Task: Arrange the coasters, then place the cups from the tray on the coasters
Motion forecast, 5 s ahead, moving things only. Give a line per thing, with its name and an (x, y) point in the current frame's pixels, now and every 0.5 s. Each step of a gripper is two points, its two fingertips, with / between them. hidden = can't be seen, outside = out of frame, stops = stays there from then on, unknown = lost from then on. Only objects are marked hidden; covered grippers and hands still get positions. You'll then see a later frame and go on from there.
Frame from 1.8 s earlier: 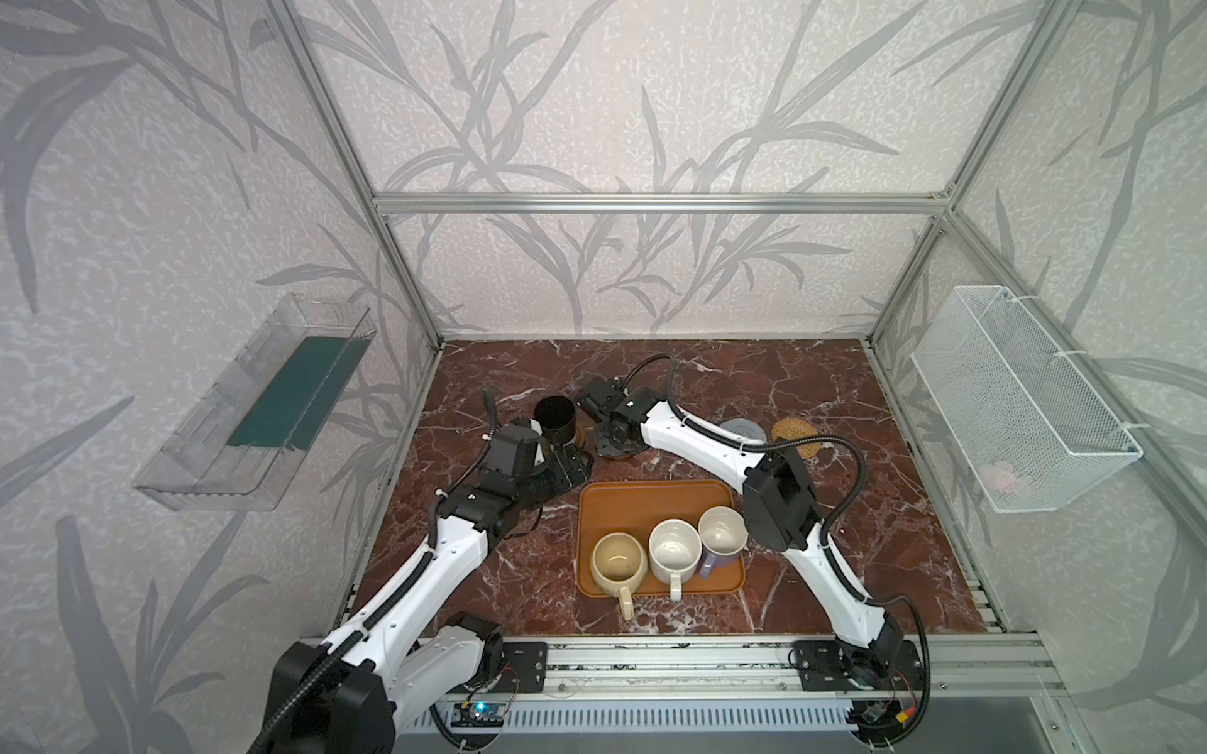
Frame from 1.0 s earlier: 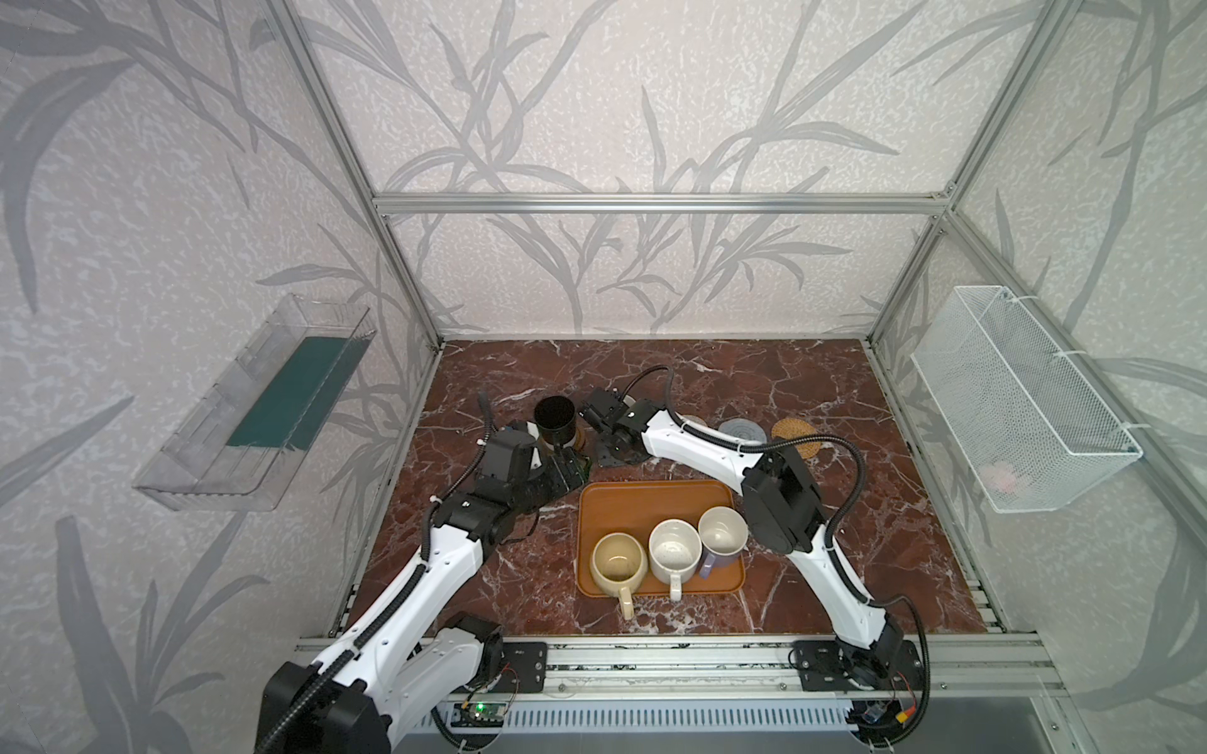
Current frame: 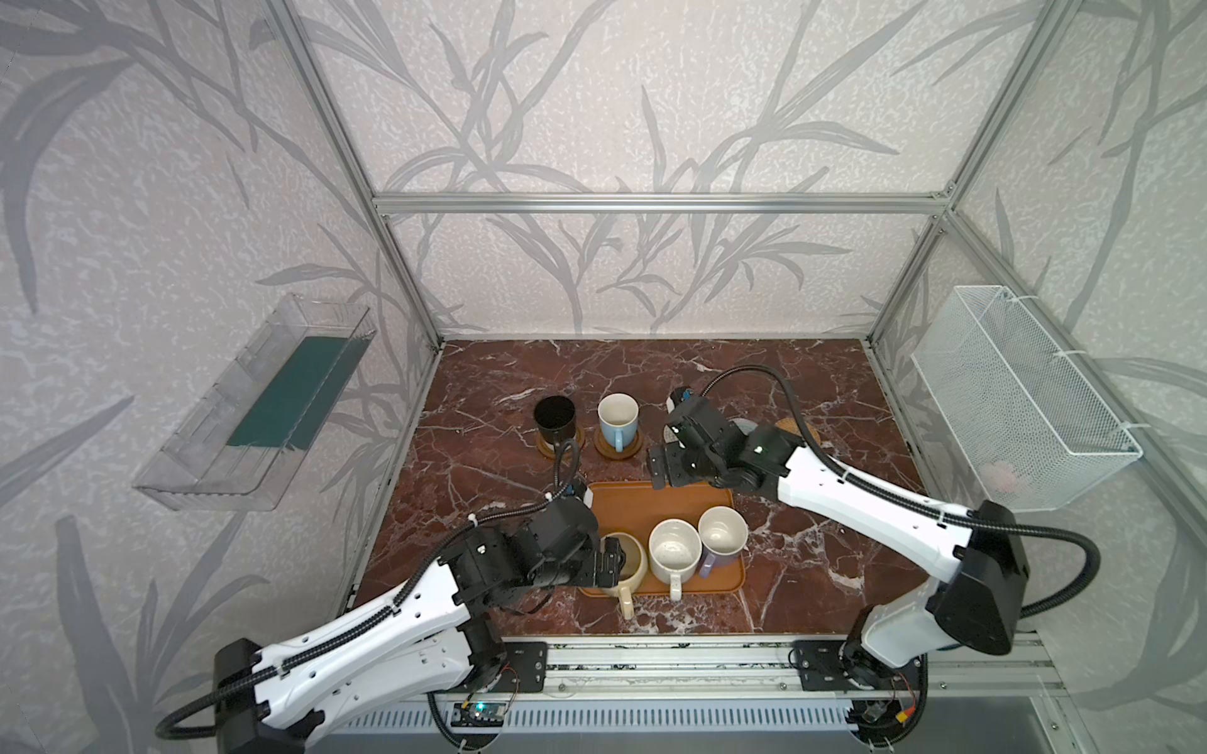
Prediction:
beige mug: (619, 567) (619, 567) (619, 565) (619, 561) (617, 556) (614, 551) (612, 543) (609, 528) (613, 500) (668, 457) hidden
robot's left gripper: (574, 556)/(624, 559) (581, 576)/(633, 585) (586, 584)/(638, 593) (595, 592)/(623, 596) (603, 588)/(614, 589) (603, 584)/(612, 586) (602, 579)/(611, 581) (597, 567)/(606, 569) (604, 537)/(614, 539) (642, 486)/(651, 488) (671, 448)/(679, 449)
robot's right gripper: (647, 463)/(696, 451) (676, 483)/(725, 470) (686, 494)/(734, 482) (691, 495)/(739, 484) (700, 498)/(747, 488) (699, 506)/(745, 496) (694, 508)/(737, 496) (687, 506)/(728, 491) (692, 501)/(733, 486) (716, 473)/(758, 465) (741, 453)/(783, 454)

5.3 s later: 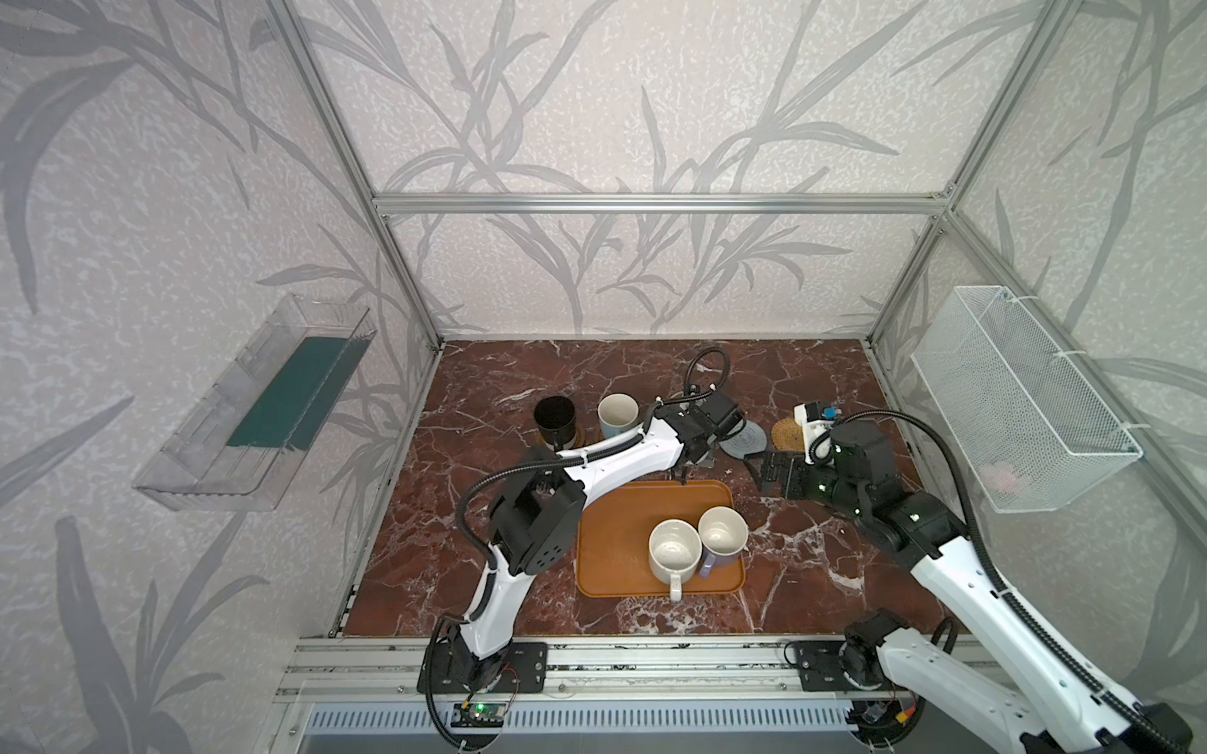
robot's left gripper: (682, 446)/(689, 447) (687, 447)/(695, 448) (687, 449)/(694, 449) (685, 450)/(692, 451) (690, 451)/(698, 451) (690, 453)/(698, 453) (690, 454)/(697, 454) (688, 457)/(695, 457) (687, 460)/(696, 460) (685, 458)/(702, 458) (692, 453)/(714, 453)

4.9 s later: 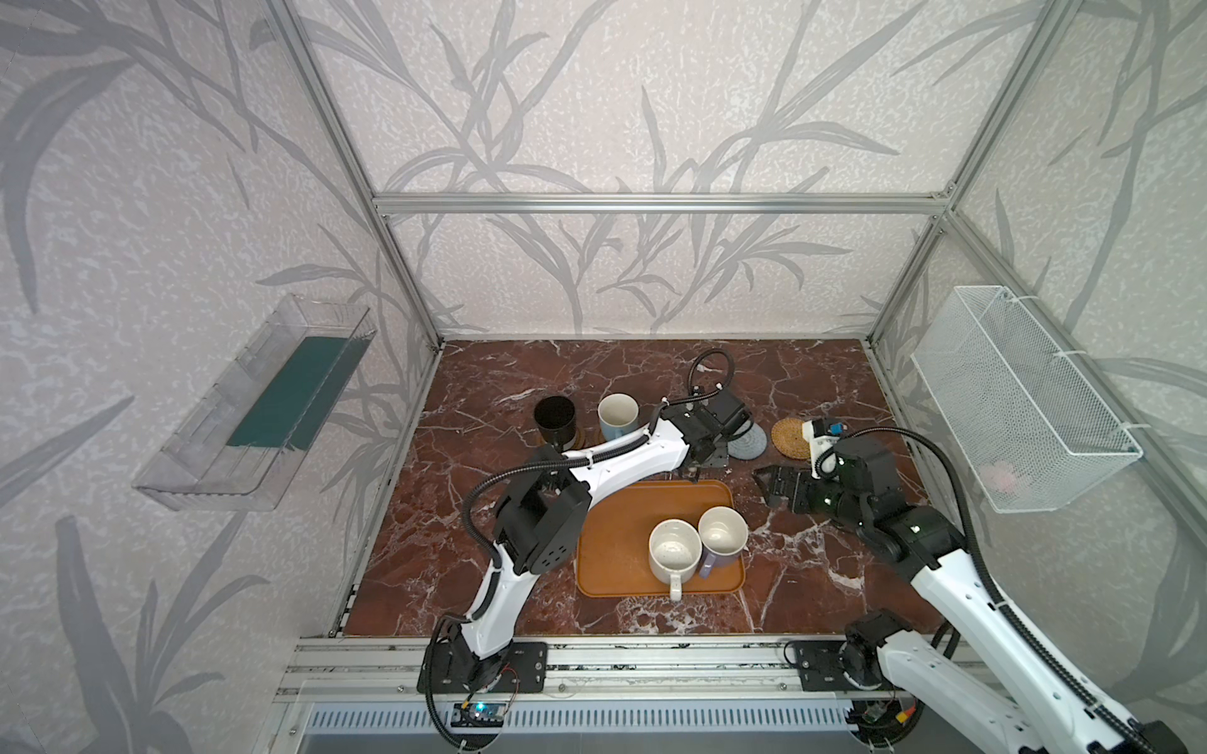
white mug: (675, 554) (675, 554) (675, 554) (675, 554) (675, 554) (675, 554) (672, 551) (662, 546) (649, 545) (658, 530) (685, 496)
robot's left gripper: (691, 452)/(714, 451) (692, 454)/(720, 454) (671, 437)/(723, 435) (624, 473)/(674, 477) (591, 521)/(641, 523) (582, 540)/(630, 539) (569, 546)/(616, 544) (565, 548)/(613, 544) (566, 548)/(613, 543) (579, 540)/(621, 532) (609, 515)/(644, 504)
robot's right gripper: (754, 474)/(797, 477) (754, 475)/(797, 478) (752, 498)/(792, 493) (724, 564)/(764, 537) (680, 605)/(717, 572) (661, 599)/(686, 583) (667, 588)/(681, 581) (664, 582)/(679, 574) (660, 579)/(669, 574) (658, 569)/(667, 563) (693, 528)/(703, 524)

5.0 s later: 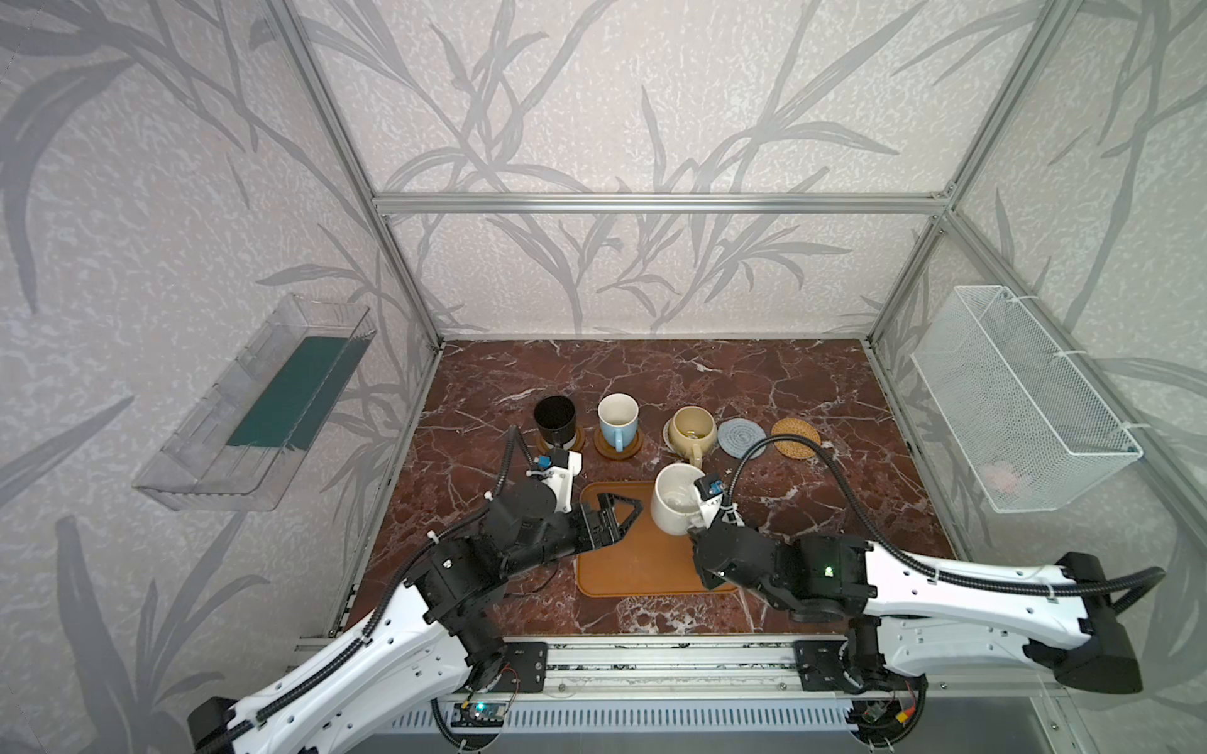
white mug: (681, 500) (728, 461) (751, 439) (755, 427) stops
robot's left gripper: (606, 518)/(642, 506) (635, 493)/(677, 487) (663, 476)/(708, 472) (667, 473)/(711, 468) (663, 478)/(706, 472) (659, 483)/(702, 477) (656, 482)/(698, 475) (648, 480)/(689, 475) (632, 510)/(673, 506) (629, 524)/(670, 519) (620, 528)/(662, 524)
robot's right gripper: (690, 532)/(699, 527) (749, 485)/(759, 482) (766, 461)/(776, 461) (754, 449)/(763, 449) (748, 441)/(757, 441) (747, 445)/(755, 445) (733, 446)/(774, 448) (750, 438)/(799, 436) (741, 526)/(785, 513) (705, 584)/(751, 560) (701, 567)/(743, 555)

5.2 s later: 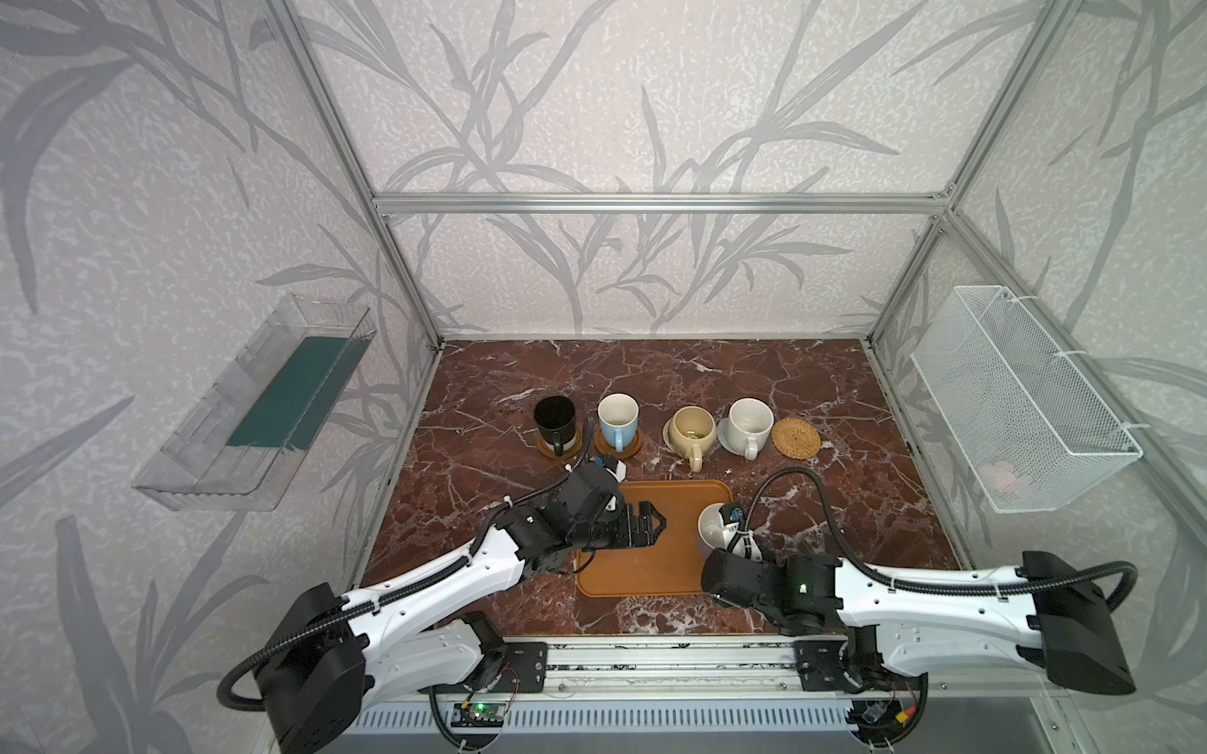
lavender mug: (720, 532) (720, 532) (718, 531) (718, 529) (724, 528) (757, 515) (785, 490) (808, 462) (812, 434) (808, 429) (803, 426)
robot's left gripper: (622, 528)/(664, 523) (625, 526)/(667, 522) (628, 518)/(670, 513) (625, 511)/(667, 507) (627, 511)/(669, 506) (638, 501)/(679, 495) (674, 473)/(717, 470) (697, 453)/(741, 451) (720, 428)/(763, 428) (713, 415)/(758, 415) (708, 423)/(752, 422)
robot's right gripper: (708, 566)/(739, 558) (721, 566)/(739, 561) (723, 564)/(735, 560) (723, 563)/(731, 561) (730, 559)/(738, 556) (765, 548)/(774, 546) (800, 523)/(810, 523) (810, 489)/(819, 491) (813, 455)/(821, 457) (809, 440)/(817, 442) (803, 444)/(811, 445)

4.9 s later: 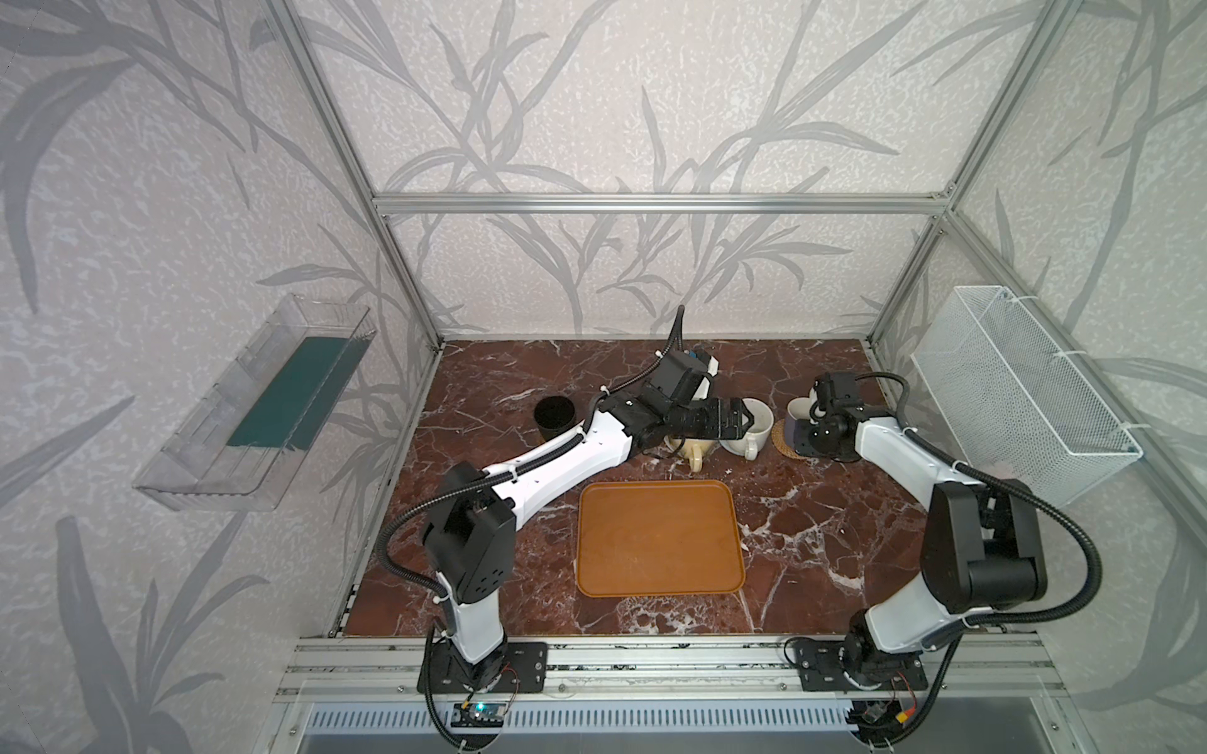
robot's left gripper: (710, 421)/(754, 421) (703, 426)/(746, 425) (696, 427)/(739, 424) (655, 433)/(699, 433) (559, 451)/(608, 452) (491, 458)/(544, 453) (475, 460)/(527, 454) (468, 450)/(519, 442) (475, 450)/(523, 445) stops
robot's right gripper: (804, 444)/(812, 444) (802, 445)/(810, 446) (796, 450)/(819, 453) (805, 419)/(856, 429) (798, 438)/(846, 445) (798, 443)/(847, 445) (799, 450)/(849, 451) (795, 443)/(843, 442) (782, 449)/(827, 444) stops

